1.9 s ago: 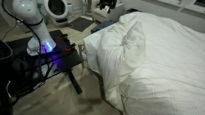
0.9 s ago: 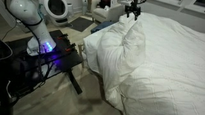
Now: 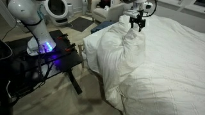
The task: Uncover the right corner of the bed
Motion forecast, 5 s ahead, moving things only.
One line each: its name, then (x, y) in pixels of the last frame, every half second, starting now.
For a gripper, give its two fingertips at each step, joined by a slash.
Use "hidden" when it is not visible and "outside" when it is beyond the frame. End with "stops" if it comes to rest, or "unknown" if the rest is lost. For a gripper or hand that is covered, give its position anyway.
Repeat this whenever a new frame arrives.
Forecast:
gripper: (140, 31)/(132, 28) (137, 38)/(130, 34) (135, 43)/(128, 39) (137, 44)/(132, 42) (139, 42)/(138, 42) (138, 40)/(138, 40) (141, 41)/(138, 38) (141, 48)/(135, 43) (134, 50)/(128, 44) (134, 49)/(127, 44) (140, 48)/(132, 44)

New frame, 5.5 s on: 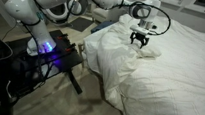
gripper: (140, 48)/(132, 44) (137, 53)/(128, 48) (132, 57)/(125, 52) (130, 56)/(126, 54) (127, 54)/(127, 54) (125, 50)/(124, 49) (123, 48)/(122, 48) (122, 46)/(121, 46) (120, 45)/(120, 45) (120, 46)/(120, 45) (127, 45)/(127, 45)

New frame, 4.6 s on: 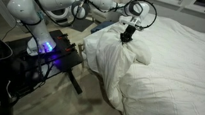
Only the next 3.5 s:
gripper: (121, 46)/(121, 45) (129, 46)/(128, 45) (133, 46)/(133, 46) (137, 46)/(137, 46) (140, 44)/(138, 44) (148, 39)/(138, 38) (153, 35)/(140, 34) (153, 36)/(140, 34)

